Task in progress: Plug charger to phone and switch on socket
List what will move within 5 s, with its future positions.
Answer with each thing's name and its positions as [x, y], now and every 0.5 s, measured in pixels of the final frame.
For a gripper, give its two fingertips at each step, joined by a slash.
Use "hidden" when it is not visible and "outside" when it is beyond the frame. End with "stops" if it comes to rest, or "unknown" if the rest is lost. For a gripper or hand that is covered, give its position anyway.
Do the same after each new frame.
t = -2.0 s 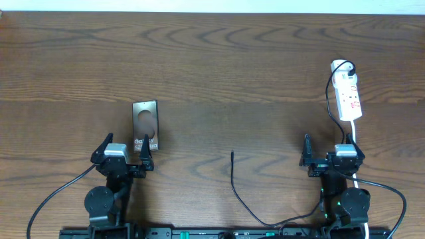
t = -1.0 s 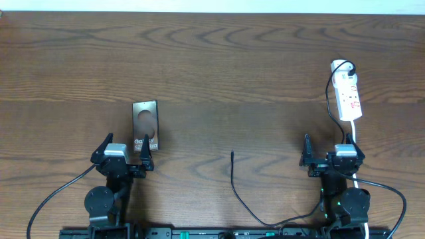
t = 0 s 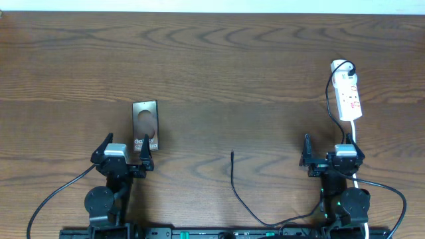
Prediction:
robot's left gripper: [114, 134]/[146, 136] [114, 134]/[146, 136] [114, 134]/[146, 136] [114, 134]/[147, 136] [114, 134]/[147, 136] [114, 134]/[147, 136] [114, 134]/[146, 136] [114, 134]/[147, 136] [116, 135]/[148, 137] [111, 110]/[144, 110] [121, 102]/[149, 97]

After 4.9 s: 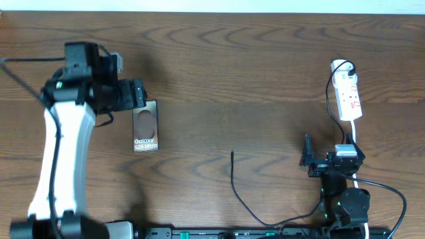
robot's left gripper: [116, 100]/[146, 95] [125, 109]/[154, 102] [127, 109]/[159, 107] [125, 112]/[157, 110] [130, 122]/[160, 120] [132, 129]/[162, 126] [133, 130]/[162, 128] [133, 127]/[162, 125] stops

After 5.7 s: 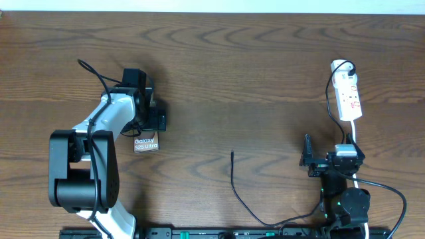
Galaxy phone: [145, 126] [146, 126] [146, 127] [146, 127] [146, 127] [146, 124] [160, 117] [183, 107] [193, 97] [200, 86] [196, 82]
robot's left gripper: [134, 126]/[161, 126] [134, 126]/[161, 126] [135, 127]/[160, 127] [136, 127]/[159, 127] [136, 127]/[159, 127] [136, 126]/[159, 126] [141, 115]/[163, 115] [175, 112]/[192, 104] [196, 103]/[201, 81] [199, 98]/[200, 70] [194, 95]/[193, 66]

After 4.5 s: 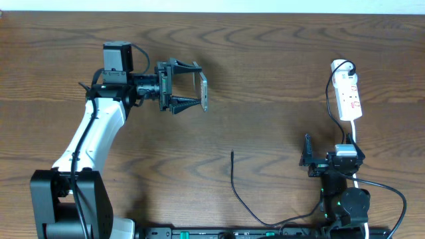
Galaxy phone: [200, 86] [197, 82] [195, 80] [194, 80] [194, 80] [194, 79] [191, 79] [182, 79] [177, 83] stops
robot's left gripper: [200, 98]/[200, 70] [195, 96]/[193, 67] [194, 91]/[193, 63] [194, 91]/[193, 63] [194, 90]/[193, 63] [194, 90]/[193, 63] [191, 86]/[192, 62] [176, 91]/[182, 70] [172, 94]/[179, 72] stops
robot's right gripper: [308, 136]/[345, 135] [308, 136]/[345, 135] [308, 136]/[345, 135] [308, 136]/[345, 135] [308, 136]/[345, 135] [308, 136]/[345, 135] [308, 136]/[345, 135] [308, 136]/[345, 135] [308, 136]/[345, 135] [303, 128]/[339, 120] [253, 82]/[268, 67]

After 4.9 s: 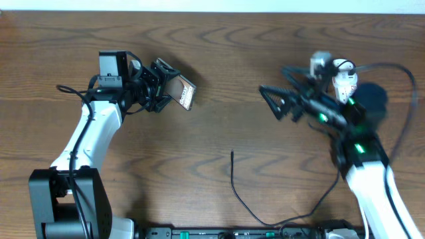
Galaxy phone: [175, 84] [181, 86] [194, 94] [200, 97] [205, 99] [206, 100] [208, 101] [209, 102] [213, 95] [220, 78] [210, 74]
robot's left gripper: [171, 94]/[178, 73] [177, 95]/[185, 74] [189, 103]/[198, 81] [194, 105]/[202, 82] [198, 107]/[206, 84] [201, 109]/[209, 86] [204, 110]/[212, 87] [205, 110]/[214, 87] [211, 105]/[221, 79] [205, 92]/[213, 67] [194, 78]/[201, 53]
robot's right gripper: [258, 85]/[275, 69] [222, 86]/[229, 87] [207, 103]/[217, 96] [203, 105]/[215, 100] [204, 104]/[216, 101] [205, 102]/[217, 100] [208, 101]/[214, 100] [211, 100]/[211, 100] [222, 98]/[222, 98] [242, 80]/[242, 81] [209, 78]/[208, 78]

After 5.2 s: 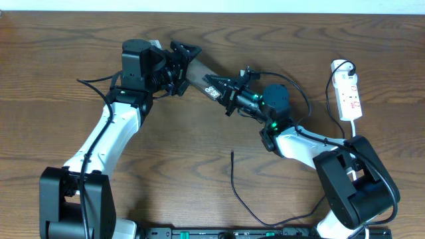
Galaxy phone: [201, 76] [199, 77] [199, 76] [165, 70] [142, 79] [139, 82] stops
robot's left gripper: [192, 72]/[199, 48] [193, 63]/[195, 57] [193, 61]/[193, 59] [155, 54]/[155, 53] [137, 60]/[137, 59] stops
robot's right gripper: [205, 79]/[205, 79] [203, 79]/[203, 79] [202, 74]/[199, 84] [219, 63]/[215, 83] [207, 107]/[225, 122] [217, 141]/[247, 146] [213, 158]/[244, 164] [216, 163]/[245, 170] [222, 163]/[235, 167] [222, 163]/[233, 166] [226, 159]/[230, 160]

